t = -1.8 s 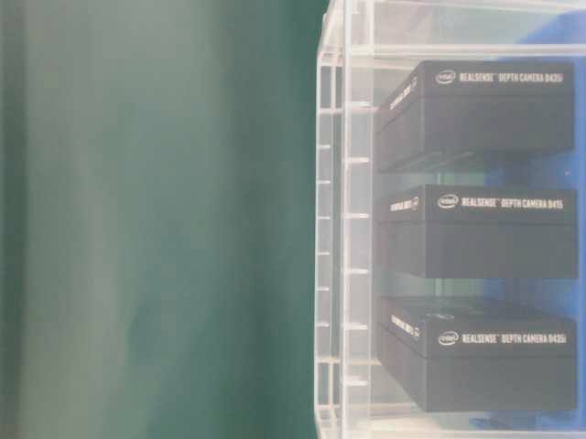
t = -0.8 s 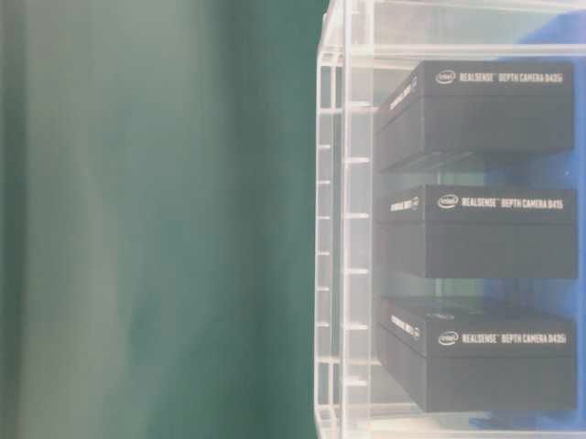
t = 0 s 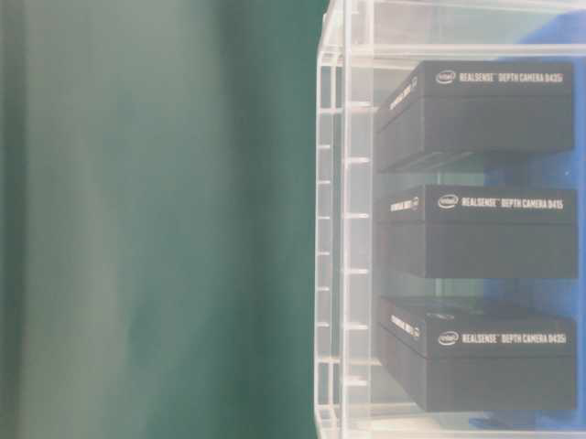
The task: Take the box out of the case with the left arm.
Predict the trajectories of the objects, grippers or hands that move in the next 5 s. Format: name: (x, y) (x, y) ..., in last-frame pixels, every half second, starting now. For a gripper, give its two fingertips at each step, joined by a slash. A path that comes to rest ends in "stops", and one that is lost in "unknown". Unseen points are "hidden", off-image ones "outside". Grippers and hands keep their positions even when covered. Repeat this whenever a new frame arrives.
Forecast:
black gripper with teal tape: outside outside outside outside outside outside outside (204, 378)/(214, 421) (217, 235)/(234, 331) (235, 176)/(252, 271) (244, 172)/(259, 269)

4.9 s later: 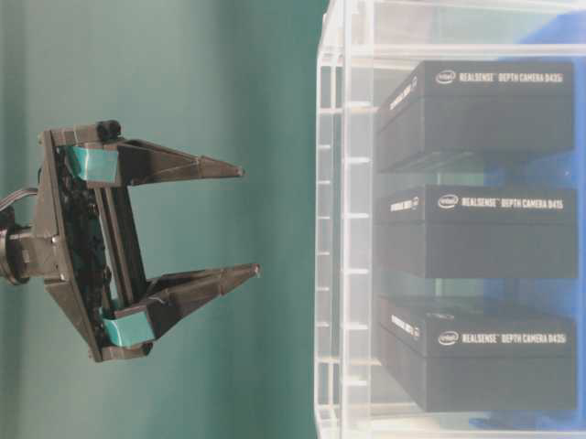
black RealSense D415 box: (478, 231) (478, 231) (478, 231) (478, 231) (478, 231) (478, 231) (478, 231) (478, 232) (477, 236) (473, 248) (387, 240)
black gripper with teal tape: (244, 172)/(259, 269) (244, 172)/(259, 269) (245, 173)/(260, 270) (262, 175)/(277, 273) (322, 180)/(334, 276) (377, 188)/(387, 284) (407, 186)/(416, 282) (423, 185)/(432, 279) (422, 191)/(430, 278) (417, 202)/(421, 292) (329, 192)/(333, 282)

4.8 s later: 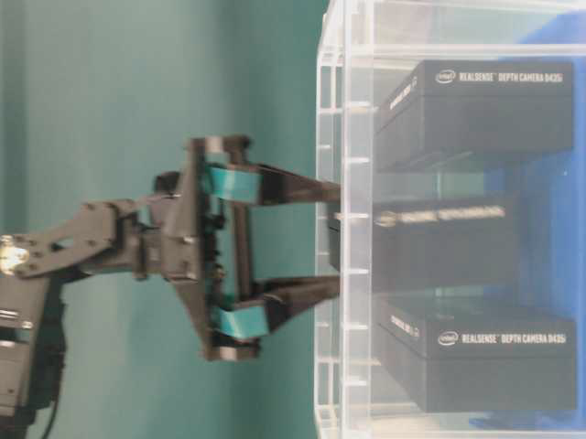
black RealSense D415 box: (425, 244) (318, 233) (222, 243) (222, 244) (223, 244) (224, 243) (216, 250) (188, 272) (194, 308) (227, 354) (290, 381)
black gripper with teal tape: (366, 196)/(370, 285) (262, 187)/(267, 276) (174, 198)/(181, 289) (174, 198)/(180, 289) (174, 198)/(180, 289) (174, 198)/(180, 289) (161, 198)/(168, 299) (127, 198)/(136, 328) (116, 219)/(126, 366) (123, 256)/(134, 410) (181, 284)/(193, 437)

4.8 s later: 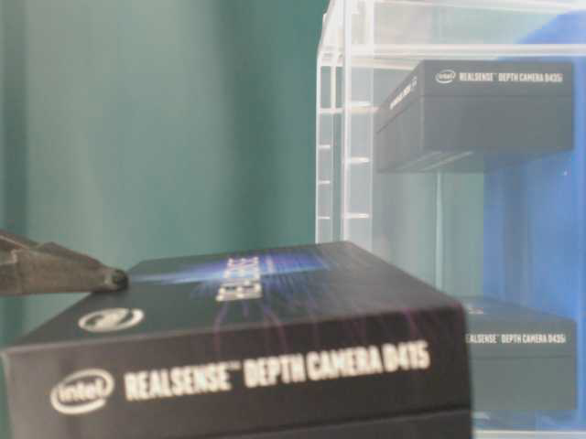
black RealSense D415 box: (247, 384) (366, 377) (486, 369) (552, 342) (564, 325) (565, 308) (566, 293) stops
black gripper with teal tape: (127, 280)/(139, 437) (277, 290)/(289, 437) (426, 301)/(439, 437) (545, 280)/(551, 434) (584, 261)/(584, 429) (584, 248)/(584, 428) (584, 240)/(584, 428) (566, 201)/(582, 390) (323, 198)/(334, 395) (243, 233)/(263, 426) outside

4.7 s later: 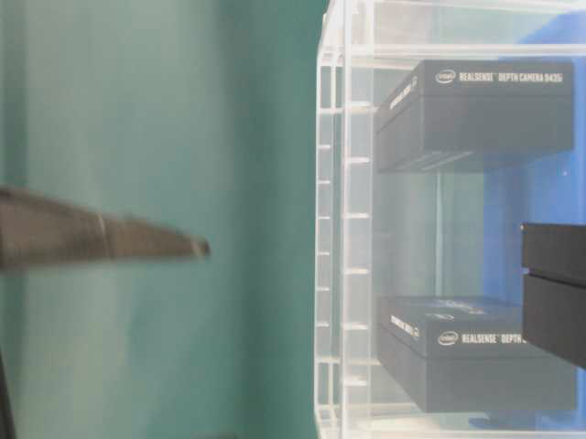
black gripper with teal tape: (209, 248)/(233, 437) outside outside outside outside outside (216, 395)/(226, 437) (224, 332)/(235, 409) (236, 296)/(246, 394) (242, 299)/(250, 397) (245, 300)/(254, 399)

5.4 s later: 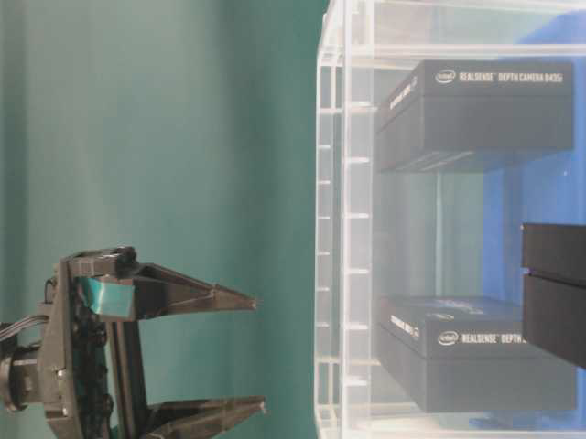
black RealSense D435i box: (474, 353) (474, 353) (474, 353) (474, 355) (474, 357) (473, 359) (425, 351) (293, 376) (227, 385) (209, 386) (209, 387)
black gripper with teal tape: (257, 304)/(266, 402) (308, 316)/(314, 412) (364, 300)/(371, 399) (381, 301)/(387, 398) (399, 303)/(404, 397) (416, 305)/(420, 396) (377, 299)/(380, 389) (248, 327)/(251, 421) (191, 335)/(196, 432) (178, 336)/(184, 434) (178, 336)/(184, 434)

